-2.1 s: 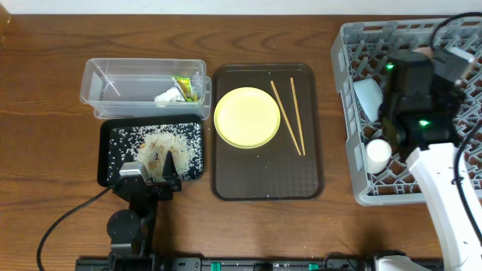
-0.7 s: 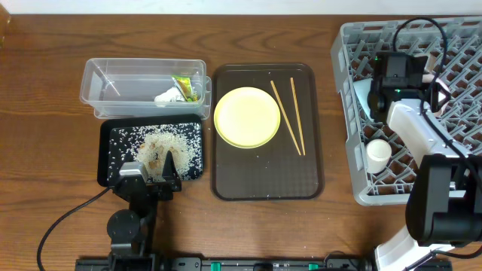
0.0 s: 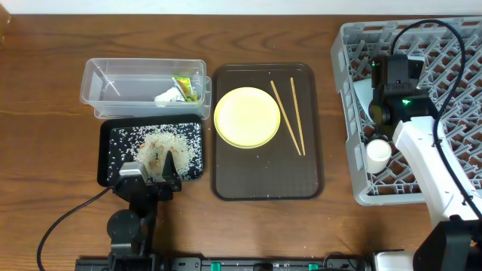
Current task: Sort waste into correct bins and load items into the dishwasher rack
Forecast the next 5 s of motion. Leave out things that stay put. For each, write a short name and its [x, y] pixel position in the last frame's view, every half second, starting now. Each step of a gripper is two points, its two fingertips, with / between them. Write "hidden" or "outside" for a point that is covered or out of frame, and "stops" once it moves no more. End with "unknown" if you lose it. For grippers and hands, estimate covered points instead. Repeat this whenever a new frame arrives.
yellow plate: [247, 117] [247, 117] [247, 117] [318, 96] [390, 75] [461, 54] hidden [453, 84] [438, 83] [433, 85] [433, 85]
robot's right gripper: [410, 99]/[411, 99] [344, 100]/[351, 101] [264, 125]/[282, 122] [278, 133]/[278, 133] [344, 88]/[344, 88] outside outside [460, 78]/[465, 77] [417, 86]/[441, 84] [387, 129]/[387, 129] [405, 124]/[405, 124]

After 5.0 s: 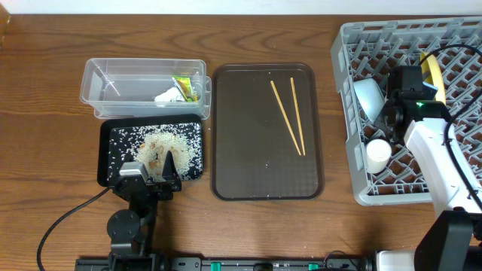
wooden chopstick: [285, 118] [285, 118] [285, 118] [285, 118] [285, 118] [287, 118] [342, 93] [420, 56] hidden [441, 123] hidden
robot's right gripper: [405, 124]/[405, 124] [407, 113]/[407, 113] [385, 121]/[387, 121] [347, 105]/[360, 108] [284, 120]/[302, 116] [288, 128]/[289, 128] [330, 100]/[330, 100] [456, 77]/[456, 77] [466, 106]/[466, 106] [448, 88]/[468, 91] [328, 114]/[344, 111]

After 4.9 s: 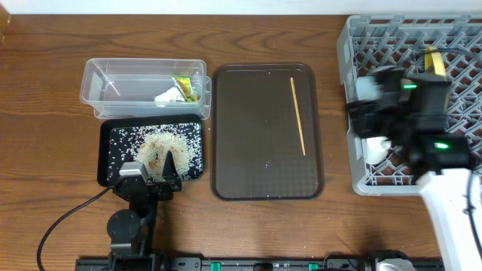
wooden chopstick: [297, 117] [297, 117] [299, 119] [416, 104] [456, 106] [443, 120] [441, 130] stops
robot's right gripper: [351, 105]/[366, 104] [309, 113]/[318, 112] [302, 130]/[302, 130] [393, 85]/[393, 85] [470, 124]/[470, 124] [448, 124]/[459, 132] [418, 97]/[441, 108] [331, 128]/[365, 116] [335, 139]/[374, 120] [361, 146]/[412, 128] [347, 165]/[391, 152]

